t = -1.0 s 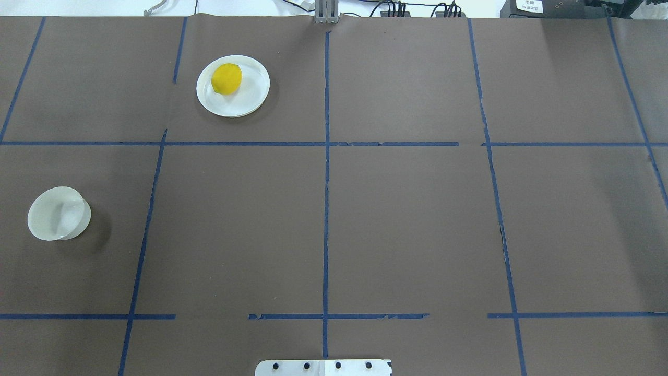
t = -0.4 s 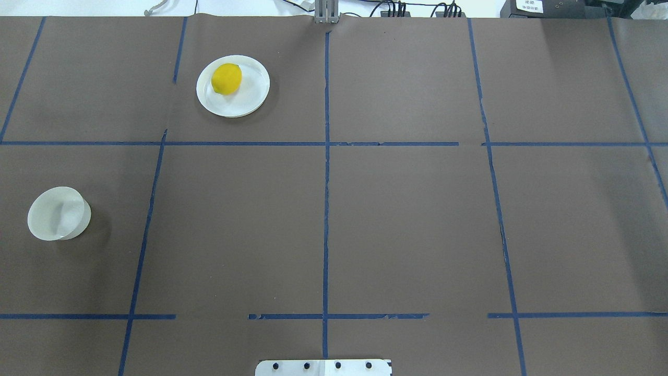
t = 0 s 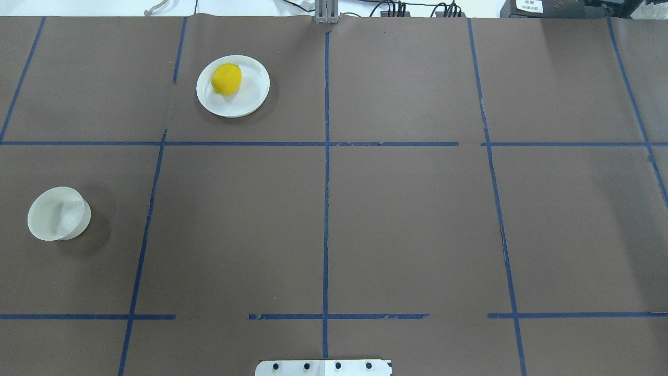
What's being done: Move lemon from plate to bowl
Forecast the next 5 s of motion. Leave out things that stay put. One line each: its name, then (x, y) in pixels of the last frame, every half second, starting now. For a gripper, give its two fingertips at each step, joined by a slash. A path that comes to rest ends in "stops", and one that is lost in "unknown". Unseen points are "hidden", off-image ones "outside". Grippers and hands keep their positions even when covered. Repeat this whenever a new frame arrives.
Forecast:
yellow lemon: (227, 78) (227, 78) (227, 78) (227, 78) (227, 78) (227, 78) (227, 78) (195, 66) (144, 93) (38, 172) (49, 203)
black robot gripper: outside outside (188, 71)/(148, 63) (221, 72)/(183, 65) (236, 77)/(200, 71) (244, 83)/(208, 77) (241, 80)/(212, 75) (210, 67)/(179, 61) (161, 91)/(130, 86) (60, 167)/(54, 160) (70, 198)/(65, 190)

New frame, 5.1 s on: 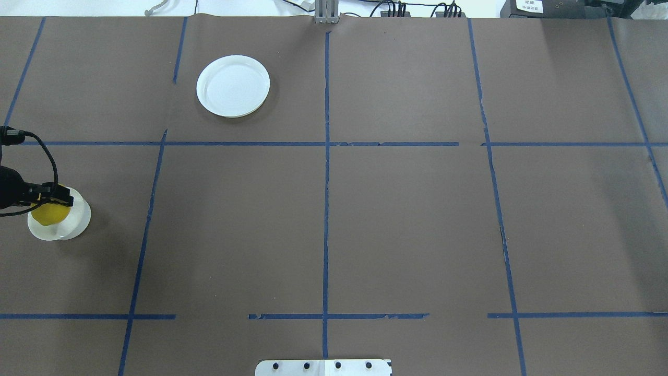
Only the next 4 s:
black robot gripper: (72, 203)/(67, 194) (70, 211)/(66, 202) (65, 200)/(62, 191) (48, 171)/(44, 163) (11, 133)/(7, 125) outside outside outside outside

